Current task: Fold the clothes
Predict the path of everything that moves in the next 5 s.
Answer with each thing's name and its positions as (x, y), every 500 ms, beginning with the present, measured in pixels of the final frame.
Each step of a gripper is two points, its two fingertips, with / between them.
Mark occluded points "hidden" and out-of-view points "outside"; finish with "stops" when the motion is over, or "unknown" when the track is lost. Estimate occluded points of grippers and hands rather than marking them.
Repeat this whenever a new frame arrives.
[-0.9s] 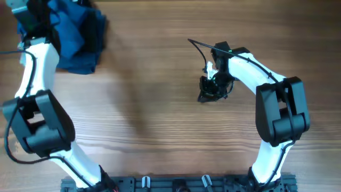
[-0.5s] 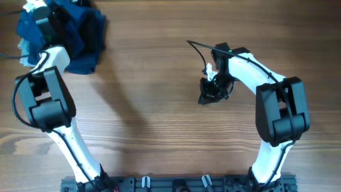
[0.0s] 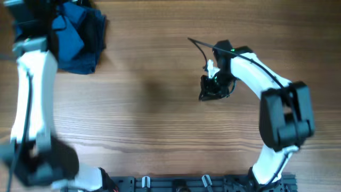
robot's left gripper: outside (63, 53)/(94, 46) (113, 100)/(138, 104) (117, 99)/(141, 101) (118, 100)/(141, 101) (118, 100)/(141, 101) (118, 100)/(141, 101) (118, 100)/(141, 101) (98, 98)/(125, 94) (92, 98)/(121, 94) (82, 104)/(113, 103)
robot's right gripper: (200, 100)/(202, 101) (222, 99)/(249, 97) (263, 133)/(293, 134) (266, 132)/(296, 135) (279, 119)/(310, 125) (244, 97)/(273, 94) (238, 100)/(265, 97) stops

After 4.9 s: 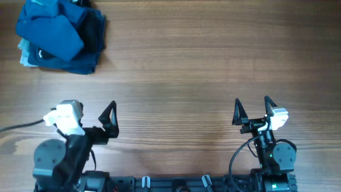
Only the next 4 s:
robot's left gripper: (83, 102)/(114, 102) (82, 99)/(112, 98) (86, 98)/(112, 96) (82, 99)/(108, 95) (82, 105)/(107, 99) stops

